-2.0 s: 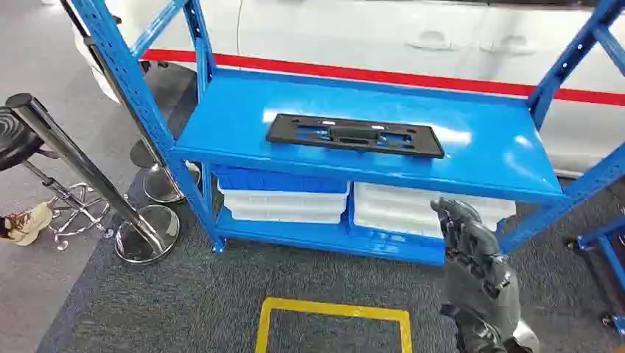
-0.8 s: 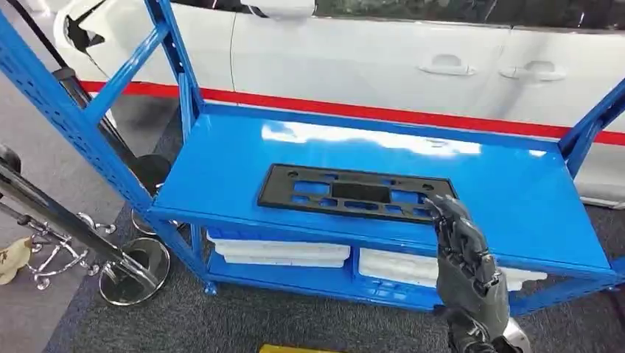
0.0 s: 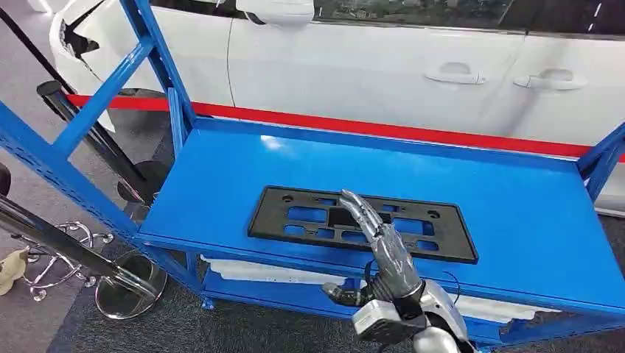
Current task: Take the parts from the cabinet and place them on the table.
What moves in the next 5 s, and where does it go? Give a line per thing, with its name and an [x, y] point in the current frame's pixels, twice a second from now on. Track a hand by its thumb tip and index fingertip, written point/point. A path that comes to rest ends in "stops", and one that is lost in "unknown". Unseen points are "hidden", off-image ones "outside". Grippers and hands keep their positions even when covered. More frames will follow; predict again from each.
black license plate holder: [362, 223] [353, 237] [355, 246] [345, 251] [341, 235] [335, 221] [328, 207] [364, 209] [400, 201] [371, 258] [381, 247]
five-fingered robot hand: [324, 288]/[341, 200] [338, 288]/[330, 231] [337, 291]/[308, 246] [335, 286]/[307, 247] [328, 262]/[309, 239] [334, 251]/[316, 223] [342, 243]/[325, 205] [384, 250]/[392, 229] [417, 249]/[413, 209] [393, 304]/[359, 265] [402, 292]/[370, 250]

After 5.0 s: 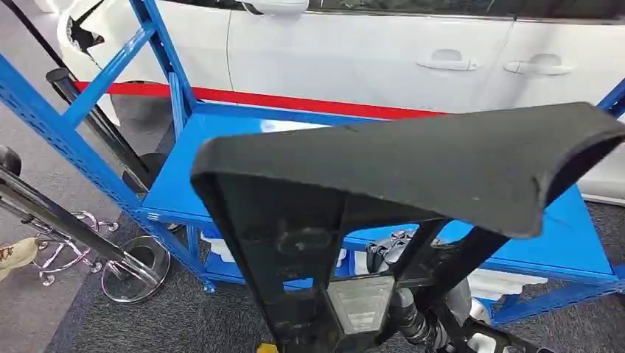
black license plate holder: [381, 247] [381, 246] [396, 254] [400, 266] [389, 279] [374, 298] [374, 304] [387, 304] [389, 288] [393, 276] [407, 243]
five-fingered robot hand: [402, 292]/[370, 250] [404, 290]/[371, 246] [414, 296]/[381, 255] [416, 316]/[383, 275] [418, 334]/[386, 293] outside outside outside outside [412, 327]/[381, 287] [423, 300]/[390, 256]

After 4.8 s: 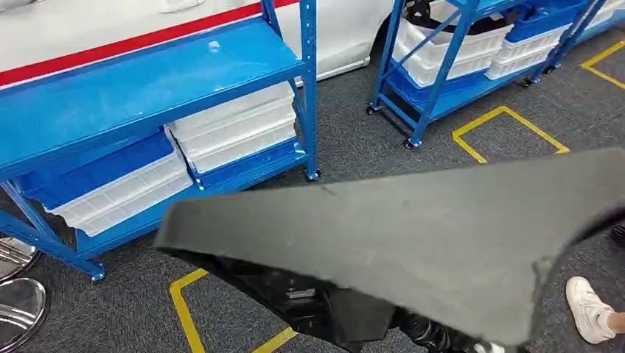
black license plate holder: [393, 267] [430, 207] [456, 245] [482, 284] [480, 286] [435, 232] [419, 206] [414, 227] [403, 238] [385, 252] [349, 253]
five-fingered robot hand: [410, 312]/[380, 268] [443, 282]/[406, 238] [470, 305]/[433, 264] [496, 328]/[460, 290] [494, 326]/[460, 291] [449, 288]/[417, 252] [428, 271]/[394, 234] [426, 294]/[391, 252] [420, 306]/[383, 261] [407, 316]/[371, 270] [384, 313]/[351, 269]

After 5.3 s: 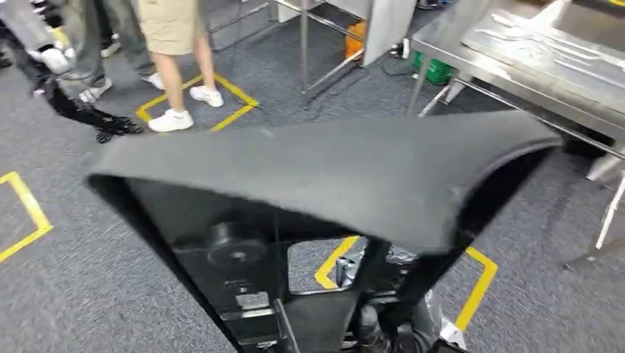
black license plate holder: [324, 252] [329, 241] [332, 234] [325, 240] [326, 233] [314, 238] [316, 233] [319, 233] [323, 234] [325, 237] [325, 241]
five-fingered robot hand: [368, 309]/[339, 267] [368, 300]/[344, 259] [370, 297]/[346, 257] [364, 300]/[341, 260] [365, 294]/[343, 256] [361, 296]/[340, 259] [361, 292]/[341, 255] [362, 292]/[343, 256] [364, 293]/[345, 257] [366, 293]/[348, 258] [369, 293]/[351, 258]

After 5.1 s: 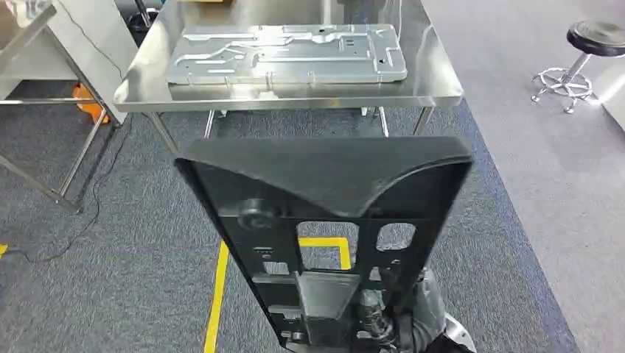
black license plate holder: [325, 242] [354, 251] [362, 249] [361, 248] [357, 249] [359, 248] [368, 250] [388, 255] [391, 256] [390, 257] [390, 242]
five-fingered robot hand: [369, 293]/[352, 258] [386, 305]/[370, 262] [388, 306]/[373, 261] [389, 303]/[373, 259] [389, 301]/[373, 258] [389, 300]/[373, 257] [393, 302]/[376, 258] [405, 310]/[383, 261] [407, 310]/[384, 261] [406, 308]/[383, 261] [407, 288]/[387, 243]

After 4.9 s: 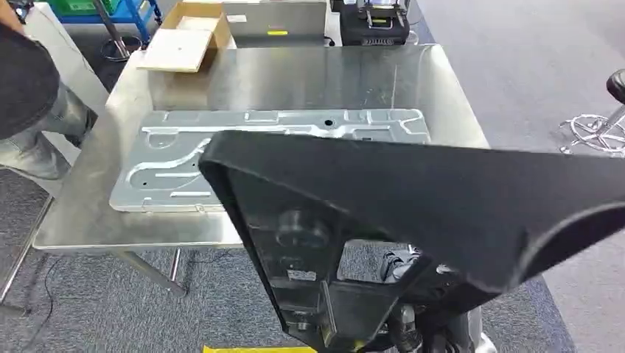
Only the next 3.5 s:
black license plate holder: [389, 257] [394, 179] [400, 100] [382, 113] [352, 162] [343, 166] [334, 174] [328, 178]
five-fingered robot hand: [405, 307]/[383, 260] [412, 213]/[405, 175] [418, 119]/[428, 89] [378, 123]/[382, 98] [325, 168]/[315, 148] [318, 172]/[307, 155] [297, 169]/[290, 122] [321, 131]/[316, 61]

